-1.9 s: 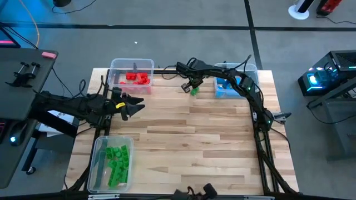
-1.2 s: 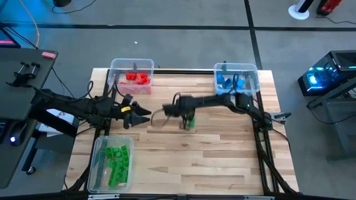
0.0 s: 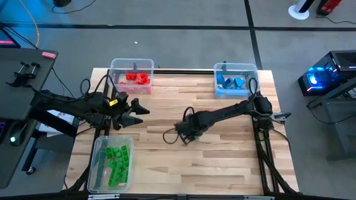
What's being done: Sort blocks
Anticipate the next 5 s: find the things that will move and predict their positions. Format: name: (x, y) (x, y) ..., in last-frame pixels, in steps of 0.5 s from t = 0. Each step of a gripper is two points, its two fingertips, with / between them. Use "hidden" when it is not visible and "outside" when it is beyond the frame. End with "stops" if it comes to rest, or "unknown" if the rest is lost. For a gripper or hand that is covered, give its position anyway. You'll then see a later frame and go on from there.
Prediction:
green block: (195, 136) (196, 134) hidden hidden (185, 124) (184, 125) (183, 127) (172, 127) (142, 135) (119, 148) (114, 155)
robot's left gripper: (150, 113)/(143, 121) (153, 113)/(149, 121) (160, 113)/(156, 119) (162, 108)/(162, 119) (179, 110)/(178, 124) (186, 119)/(186, 132) (184, 124)/(184, 130) (174, 125)/(174, 129) (145, 138)/(145, 141) (114, 151)/(114, 154) (108, 152)/(107, 164)
robot's right gripper: (193, 136)/(198, 132) (194, 137)/(201, 133) (199, 135)/(200, 135) (194, 121)/(194, 121) (188, 123)/(188, 123) (186, 125)/(186, 125) (186, 124)/(186, 124) (184, 125)/(185, 121) (185, 121)/(188, 113) stops

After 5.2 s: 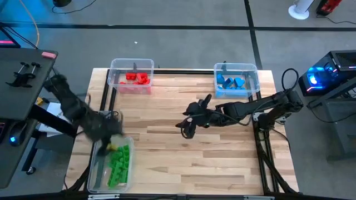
robot's left gripper: (123, 141)/(120, 155) (131, 102)/(130, 112) (137, 107)/(135, 116) (141, 105)/(139, 113) stops
robot's right gripper: (180, 121)/(183, 114) (173, 112)/(177, 107) (183, 103)/(186, 100) (205, 114)/(208, 110) (212, 118)/(212, 114) (215, 112)/(215, 107) (216, 115)/(217, 111) (224, 113)/(223, 108) stops

